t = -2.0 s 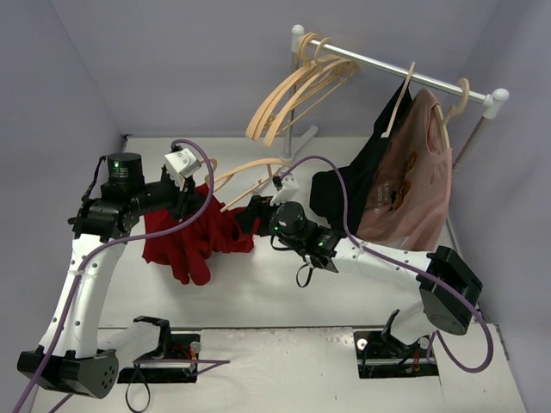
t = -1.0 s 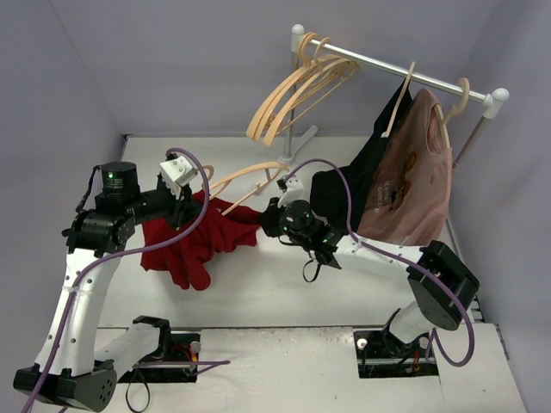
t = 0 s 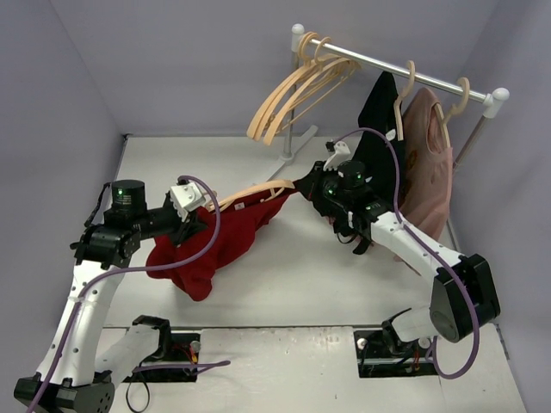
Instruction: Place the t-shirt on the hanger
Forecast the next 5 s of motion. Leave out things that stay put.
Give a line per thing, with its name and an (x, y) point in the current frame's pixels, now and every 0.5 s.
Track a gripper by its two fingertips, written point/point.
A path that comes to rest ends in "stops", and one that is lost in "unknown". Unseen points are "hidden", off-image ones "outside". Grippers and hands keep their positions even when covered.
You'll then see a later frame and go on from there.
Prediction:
red t-shirt: (209, 238) (217, 230) (230, 217) (230, 213) (230, 213) (230, 215) (231, 225) (237, 227) (237, 230) stops
beige hanger: (226, 209) (230, 200) (240, 182) (242, 176) (238, 182) (234, 188) (241, 201) (244, 203) (245, 207) stops
robot's left gripper: (204, 222)/(205, 223) (202, 216)/(203, 217) (217, 194)/(218, 195) (221, 187)/(222, 188) (223, 190)/(224, 191) (218, 195)/(219, 196) (224, 207)/(225, 208) (226, 202)/(226, 203) (227, 208)/(227, 209) stops
robot's right gripper: (298, 184)/(298, 184) (298, 169)/(298, 169) (283, 157)/(283, 157) (275, 164)/(275, 164) (262, 186)/(262, 186) (245, 203)/(246, 203) (269, 186)/(283, 173) (279, 196)/(288, 178) (274, 194)/(281, 172) (268, 202)/(273, 181) (267, 205)/(268, 194)

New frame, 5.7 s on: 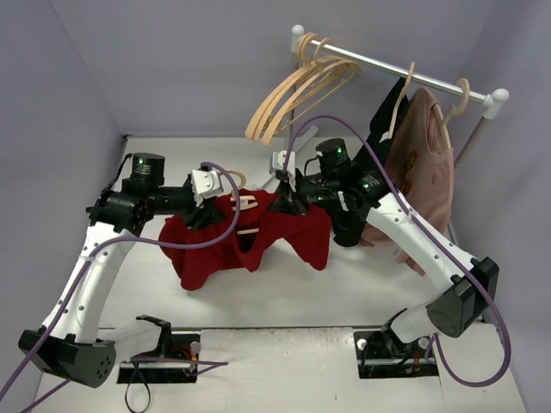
red t-shirt: (244, 232) (251, 220) (256, 212) (256, 211) (250, 206) (238, 175) (229, 129) (236, 142) (269, 214) (298, 225) (315, 205)
beige hanger: (245, 213) (251, 196) (254, 185) (253, 184) (253, 180) (252, 142) (250, 78) (256, 92) (278, 174) (314, 177) (342, 151)
robot's left gripper: (221, 204)/(224, 215) (189, 187)/(203, 206) (190, 215)/(205, 226) (201, 211)/(206, 214) (163, 184)/(163, 184) (135, 148)/(153, 158) (101, 136)/(125, 141) (58, 141)/(86, 141) (80, 145)/(105, 144) (102, 148)/(124, 147) (109, 145)/(131, 144)
robot's right gripper: (268, 207)/(268, 204) (276, 195)/(276, 192) (279, 183)/(280, 180) (279, 182)/(280, 179) (285, 182)/(286, 180) (291, 179)/(292, 177) (289, 111)/(290, 108) (308, 99)/(309, 96) (322, 200)/(323, 198) (350, 206)/(352, 205) (364, 167)/(367, 167)

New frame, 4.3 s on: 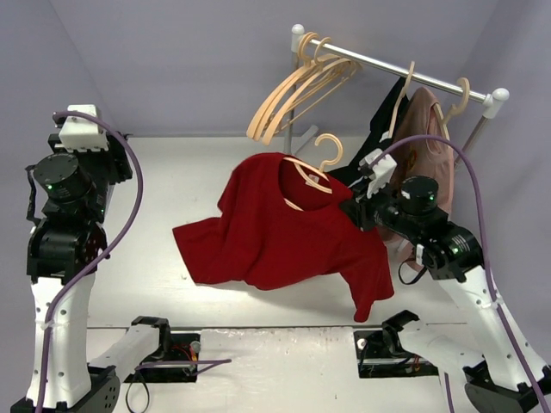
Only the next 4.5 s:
red t-shirt: (288, 232) (312, 214) (314, 189) (319, 179) (324, 166) (321, 164) (319, 166) stops
beige hanger: (301, 187) (334, 162) (351, 131) (364, 113) (369, 99) (360, 95) stops
black t-shirt: (366, 169) (366, 169) (368, 167) (370, 164) (376, 159) stops
robot's left gripper: (95, 145)/(118, 144) (105, 147)/(126, 145) (110, 145)/(131, 144) (122, 153)/(142, 152) (130, 156)/(150, 156) (136, 176)/(155, 176) (132, 183)/(160, 183) (120, 183)/(153, 183) (114, 201)/(147, 201) (111, 207)/(145, 206)
robot's right gripper: (341, 203)/(342, 201) (362, 189)/(365, 188) (361, 151)/(363, 151) (369, 137)/(372, 137) (381, 116)/(383, 116) (362, 116)/(364, 116) (331, 115)/(362, 117) (395, 130)/(439, 136) (417, 202)/(458, 207) (419, 198)/(461, 205)

